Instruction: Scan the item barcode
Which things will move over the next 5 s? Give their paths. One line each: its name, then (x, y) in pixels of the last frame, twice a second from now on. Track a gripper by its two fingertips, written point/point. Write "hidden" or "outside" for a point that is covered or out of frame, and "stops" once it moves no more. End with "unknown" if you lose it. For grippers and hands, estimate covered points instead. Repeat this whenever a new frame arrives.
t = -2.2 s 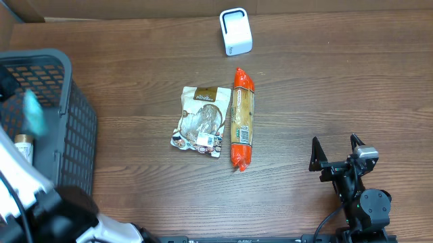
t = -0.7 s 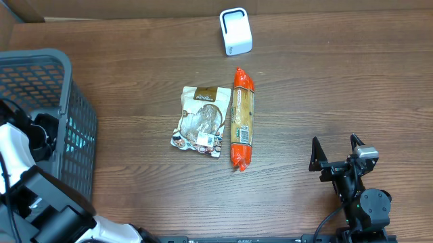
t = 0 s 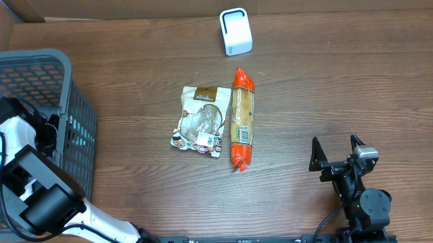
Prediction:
teal snack packet: (70, 135) (48, 114) (52, 84) (115, 77) (167, 105) (171, 115) (175, 116) (180, 117) stops
white and brown food pouch: (202, 121) (202, 121) (202, 121) (202, 121) (202, 121) (204, 120) (210, 119) (216, 117) stops
spaghetti pack with orange ends: (242, 119) (242, 119) (242, 119) (242, 119) (242, 119) (244, 119) (247, 119) (251, 119) stops
robot's left gripper: (74, 139)/(75, 137) (64, 135)/(64, 135) (10, 83)/(10, 82) (145, 88)/(145, 88) (166, 112)/(166, 112) (169, 118)/(169, 118) (185, 119)/(186, 119) (164, 121)/(192, 110) (79, 72)/(117, 52) outside/(25, 119) (4, 146)/(40, 125)

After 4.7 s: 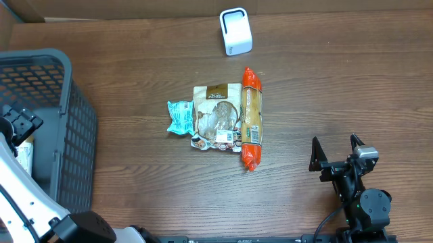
white tube with gold cap: (21, 173) hidden hidden hidden hidden (45, 161) hidden hidden (156, 126) (152, 119) (155, 116)
robot's left gripper: (2, 154)/(31, 125) (11, 151)/(46, 133) (11, 165)/(46, 149) (14, 162)/(47, 150) (31, 155)/(33, 154) (46, 136)/(47, 135) outside (85, 53)/(85, 53) (152, 102)/(152, 102) (155, 98)/(155, 98) (159, 99)/(159, 99)

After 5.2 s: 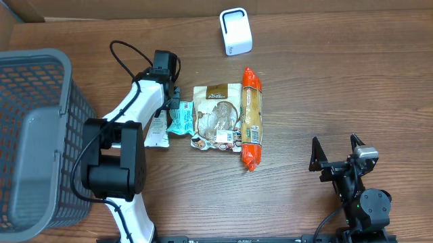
teal snack packet: (181, 117) (194, 119) (196, 128) stops
white tube with gold cap: (158, 116) (176, 115) stops
white and brown food pouch: (217, 117) (226, 117) (229, 121) stops
spaghetti pack with orange ends: (252, 119) (260, 119) stops
robot's left gripper: (162, 102)/(162, 102) (178, 102)/(178, 102) (164, 109)/(194, 108) (157, 78)/(193, 75) (126, 104)/(170, 99) (123, 148)/(165, 142) (124, 150)/(166, 143) (126, 149)/(168, 142) (130, 146)/(171, 139) (135, 143)/(175, 137) (148, 126)/(186, 119)
robot's right gripper: (316, 139)/(351, 135) (316, 139)/(351, 135) (316, 139)/(351, 135) (316, 139)/(351, 135) (316, 139)/(351, 135) (316, 139)/(351, 135) (308, 142)/(340, 134) (294, 109)/(323, 104) (256, 106)/(282, 100) (249, 114)/(276, 106) (249, 114)/(277, 106)

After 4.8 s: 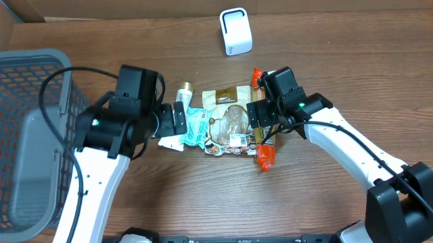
spaghetti pack with orange ends: (263, 119) (263, 119) (263, 119) (263, 119) (263, 119) (265, 119) (269, 119) (269, 119) (271, 121) (282, 122) (310, 112)
robot's left gripper: (143, 125)/(182, 118) (151, 125)/(190, 121) (144, 143)/(181, 137) (140, 154)/(176, 146) stops
robot's right gripper: (249, 114)/(277, 106) (247, 114)/(276, 106) (247, 114)/(276, 105) (245, 115)/(273, 106) (250, 117)/(274, 107) (255, 118)/(277, 112) (263, 119)/(286, 115) (254, 126)/(277, 118) (263, 127)/(276, 122) (282, 122)/(285, 121) (314, 122)/(317, 122)

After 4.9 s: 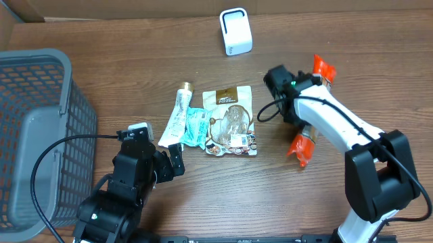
spaghetti pack with orange ends: (313, 111) (298, 117) (284, 123) (280, 124) (280, 124) (277, 123) (273, 123) (271, 123) (299, 130) (290, 131) (290, 133)
robot's right gripper: (312, 117)/(316, 117) (289, 122)/(299, 121) (270, 111)/(288, 110) (272, 128)/(276, 128) (272, 118)/(288, 118) (285, 118)/(302, 121) (274, 117)/(286, 122) (275, 122)/(276, 122) (303, 125)/(304, 125) (281, 130)/(304, 126) (276, 142)/(306, 139)

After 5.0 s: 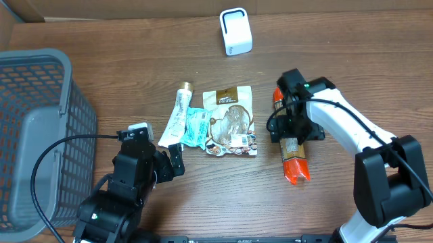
spaghetti pack with orange ends: (290, 133) (284, 128) (277, 119) (266, 91) (260, 44) (250, 14) (234, 8) (225, 9) (221, 14) (284, 14) (329, 48)
robot's right gripper: (276, 142)/(306, 139) (285, 146)/(292, 145) (273, 130)/(276, 131) (264, 104)/(265, 105) (266, 66)/(269, 66) (243, 15)/(247, 12) (232, 11)/(235, 8) (232, 8)/(234, 5) (234, 22)/(236, 18) (277, 35)/(281, 33) (338, 65)/(340, 66)

